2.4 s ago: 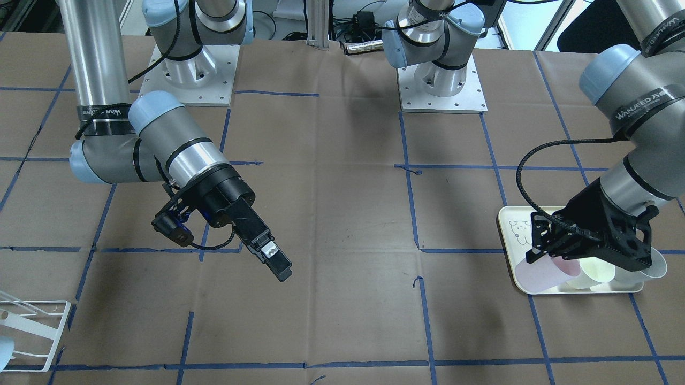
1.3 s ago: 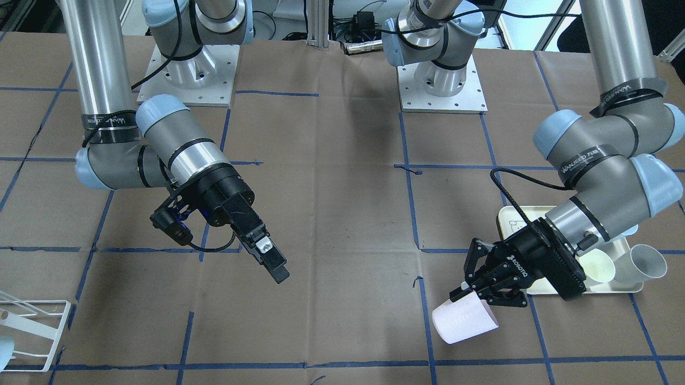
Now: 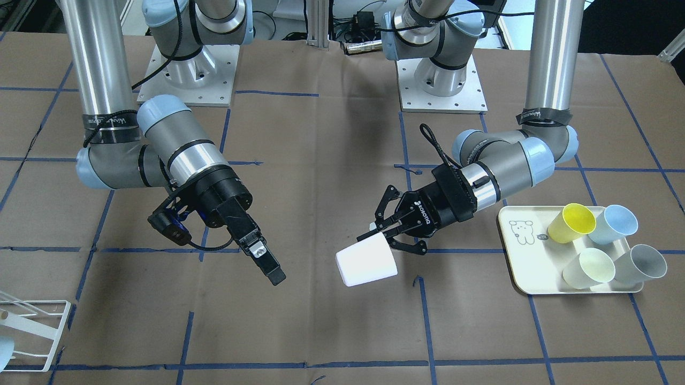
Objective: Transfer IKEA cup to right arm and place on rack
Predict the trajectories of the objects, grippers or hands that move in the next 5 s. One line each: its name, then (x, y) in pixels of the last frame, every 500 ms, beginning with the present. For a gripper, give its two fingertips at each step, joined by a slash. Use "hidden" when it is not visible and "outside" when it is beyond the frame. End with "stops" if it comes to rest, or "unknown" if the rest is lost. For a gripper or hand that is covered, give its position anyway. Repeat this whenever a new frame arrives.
pale pink cup: (366, 262) (361, 252) (356, 242) (350, 233) (345, 233) (340, 233) stops
robot's left gripper: (358, 243)/(357, 241) (347, 210)/(346, 208) (344, 202)/(343, 200) (341, 217)/(340, 216) (333, 221)/(333, 219) stops
robot's right gripper: (272, 271)/(280, 280) (261, 283)/(271, 286) (274, 262)/(280, 265) (303, 240)/(305, 245) (313, 238)/(312, 243) (301, 245)/(303, 249) (282, 252)/(287, 254) (299, 244)/(301, 246) (320, 234)/(318, 237) (332, 235)/(330, 236) (336, 236)/(334, 237)

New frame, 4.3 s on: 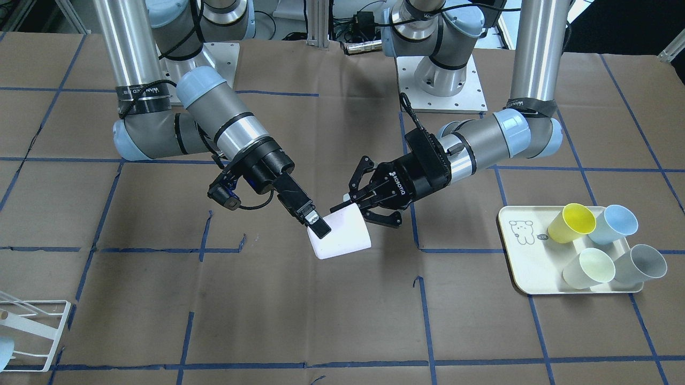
pale pink cup: (339, 233) (339, 233) (339, 233) (339, 233) (339, 233) (340, 234) (340, 235) (322, 244) (304, 253) (247, 267) (137, 288)
robot's left gripper: (331, 216)/(331, 214) (331, 216)/(331, 215) (331, 217)/(330, 215) (331, 216)/(330, 215) (331, 216)/(330, 215) (331, 216)/(331, 214) (331, 217)/(331, 215) (342, 230)/(328, 203) (384, 247)/(356, 199) (429, 263)/(397, 218) (475, 282)/(436, 249)
robot's right gripper: (325, 234)/(324, 236) (336, 235)/(333, 236) (336, 238)/(334, 238) (337, 243)/(334, 241) (338, 242)/(335, 240) (345, 241)/(341, 239) (347, 242)/(343, 241) (346, 243)/(342, 242) (336, 247)/(333, 247) (268, 277)/(258, 286) (172, 300)/(145, 318)

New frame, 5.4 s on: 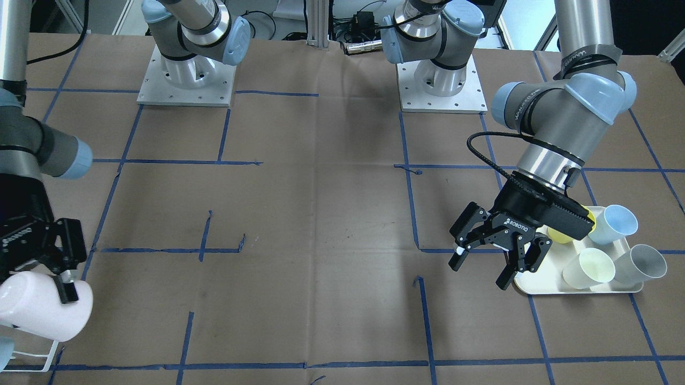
pale pink cup: (44, 306) (0, 298) hidden hidden hidden hidden hidden hidden hidden hidden hidden
robot's left gripper: (497, 287)/(453, 269) (488, 277)/(441, 270) (495, 230)/(448, 228) (494, 167)/(448, 170) (502, 146)/(456, 151) (498, 148)/(449, 152) (494, 161)/(445, 163) (490, 153)/(442, 154) stops
robot's right gripper: (71, 304)/(30, 326) outside outside outside outside outside outside outside outside outside outside

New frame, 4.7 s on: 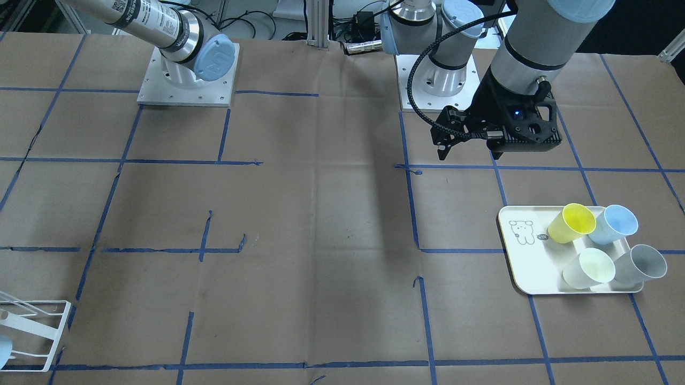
robot's right gripper: outside outside outside (41, 201)/outside (130, 168)/(74, 180) (215, 150)/(159, 153) (220, 144)/(166, 144) (221, 132)/(167, 132) (213, 123)/(158, 122) (202, 125)/(148, 123) (206, 117)/(152, 116)

